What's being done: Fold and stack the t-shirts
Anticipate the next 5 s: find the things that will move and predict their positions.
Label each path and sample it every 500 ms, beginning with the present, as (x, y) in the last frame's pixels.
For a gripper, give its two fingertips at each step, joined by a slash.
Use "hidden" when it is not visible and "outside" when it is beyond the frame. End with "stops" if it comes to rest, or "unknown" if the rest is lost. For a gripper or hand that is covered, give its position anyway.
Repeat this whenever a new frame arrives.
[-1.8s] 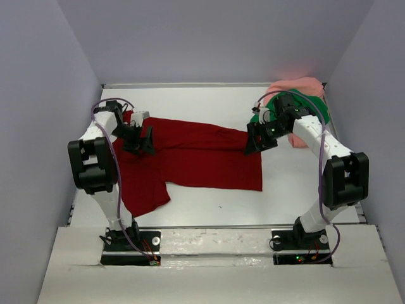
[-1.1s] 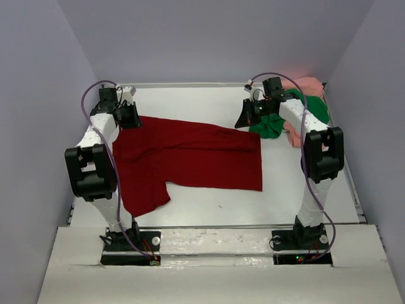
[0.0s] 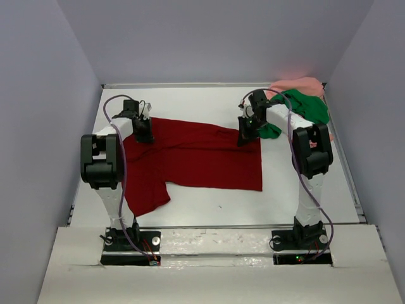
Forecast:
red t-shirt: (180, 158) (180, 151) (181, 144) (181, 144) (181, 143) (180, 142) (181, 138) (181, 137) (178, 141) (177, 138) (175, 136)
robot's left gripper: (153, 141)/(153, 141) (153, 136)/(153, 136) (157, 122)/(157, 122) (157, 123)/(157, 123) (158, 126)/(158, 126) (158, 126)/(158, 126) (158, 123)/(158, 123) (158, 113)/(158, 113) (153, 117)/(153, 117) (151, 108)/(151, 108) (151, 104)/(151, 104)
robot's right gripper: (238, 146)/(238, 146) (231, 143)/(231, 143) (230, 115)/(230, 115) (231, 120)/(231, 120) (232, 133)/(232, 133) (228, 127)/(228, 127) (229, 119)/(229, 119) (229, 109)/(229, 109) (229, 107)/(229, 107) stops

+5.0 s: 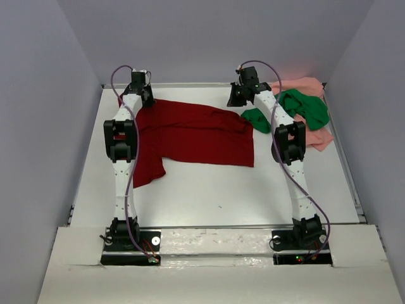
robot's left gripper: (151, 104)/(151, 104) (140, 111)/(153, 109) (144, 137)/(155, 136) (151, 155)/(160, 155) (149, 160)/(158, 163) (161, 165)/(170, 169) (159, 165)/(168, 168) (161, 170)/(167, 172) (161, 170)/(161, 170) stops
robot's right gripper: (228, 105)/(228, 105) (230, 114)/(237, 114) (242, 146)/(249, 146) (245, 139)/(251, 139) (245, 139)/(251, 138) (245, 138)/(251, 138) (244, 138)/(250, 137) (245, 137)/(251, 137) (245, 141)/(249, 141) (251, 157)/(260, 156) (251, 167)/(260, 167)

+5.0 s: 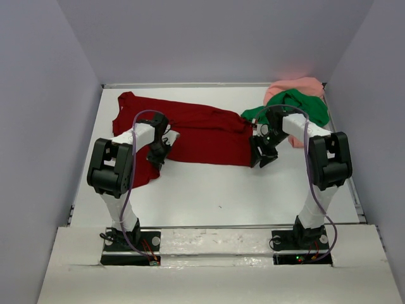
red t-shirt: (175, 136) (175, 136) (175, 136) (175, 136) (175, 136) (175, 133) (176, 129) (175, 124) (175, 118) stops
robot's left gripper: (160, 170)/(160, 170) (160, 170)/(160, 170) (161, 168)/(161, 168) (161, 167)/(161, 167) (161, 168)/(161, 168) (162, 165)/(162, 165) (162, 139)/(162, 139) (150, 118)/(150, 118) (138, 97)/(138, 97) (131, 100)/(149, 103) (137, 111)/(157, 116)
robot's right gripper: (251, 167)/(260, 167) (247, 168)/(254, 168) (252, 164)/(260, 163) (249, 161)/(257, 160) (248, 160)/(252, 160) (249, 163)/(249, 163) (244, 138)/(244, 138) (238, 121)/(238, 121) (239, 101)/(239, 101) (233, 103)/(248, 103) (233, 112)/(247, 112)

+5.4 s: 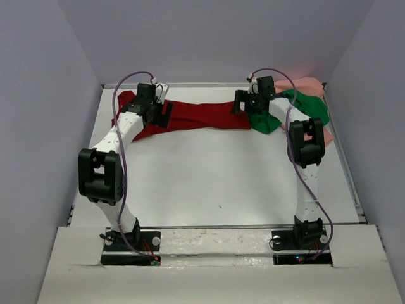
red t-shirt: (174, 116) (174, 116) (174, 116) (174, 116) (173, 116) (172, 116) (166, 116) (160, 115) stops
robot's left gripper: (145, 117)/(164, 123) (148, 123)/(166, 129) (153, 114)/(171, 119) (149, 117)/(166, 121) (147, 119)/(155, 120) (145, 119)/(145, 119) (114, 99)/(114, 99) (101, 101)/(120, 102) (140, 110)/(159, 114) (136, 117)/(152, 119) (117, 114)/(128, 112)
robot's right gripper: (231, 113)/(246, 113) (230, 114)/(244, 114) (229, 115)/(243, 115) (229, 117)/(242, 117) (229, 116)/(242, 117) (229, 117)/(241, 118) (228, 119)/(240, 120) (227, 119)/(238, 120) (225, 119)/(236, 120) (231, 112)/(231, 112) (215, 102)/(215, 102)

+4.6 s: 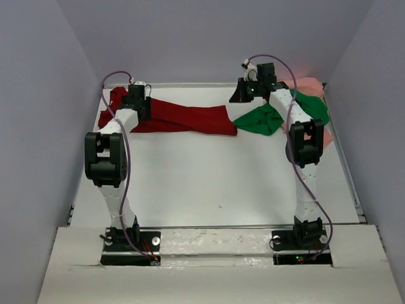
red t-shirt: (160, 115) (160, 115) (160, 116) (162, 118) (170, 123) (177, 128) (179, 129) (182, 131) stops
robot's left gripper: (128, 116)/(143, 117) (121, 114)/(128, 113) (133, 119)/(133, 119) (140, 121)/(140, 121) (144, 112)/(144, 112) (193, 112)/(193, 112) (195, 118)/(195, 118) (141, 93)/(156, 91) (154, 113)/(171, 112) (165, 104)/(165, 104) (181, 108)/(181, 108)
robot's right gripper: (229, 102)/(229, 102) (212, 108)/(212, 108) (212, 125)/(212, 125) (215, 128)/(215, 128) (215, 153)/(215, 153) (185, 191)/(185, 191) (180, 188)/(180, 188) (191, 166)/(198, 157) (197, 168)/(197, 168) stops

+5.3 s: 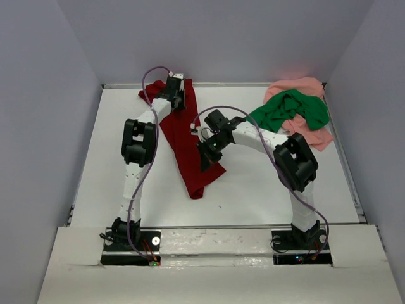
robot's left gripper: (180, 107)/(180, 107) (178, 107)/(178, 107) (179, 107)/(179, 107) (197, 110)/(197, 110) (184, 105)/(201, 109) (144, 89)/(165, 91) (150, 110)/(169, 113) (153, 114)/(171, 117) stops
robot's right gripper: (202, 171)/(202, 171) (200, 177)/(200, 177) (189, 182)/(189, 182) (159, 192)/(159, 192) (173, 184)/(178, 176) (201, 152)/(208, 147) (209, 160)/(216, 157) (209, 169)/(215, 170) (204, 174)/(208, 176) (197, 180)/(197, 180) (180, 167)/(180, 167)

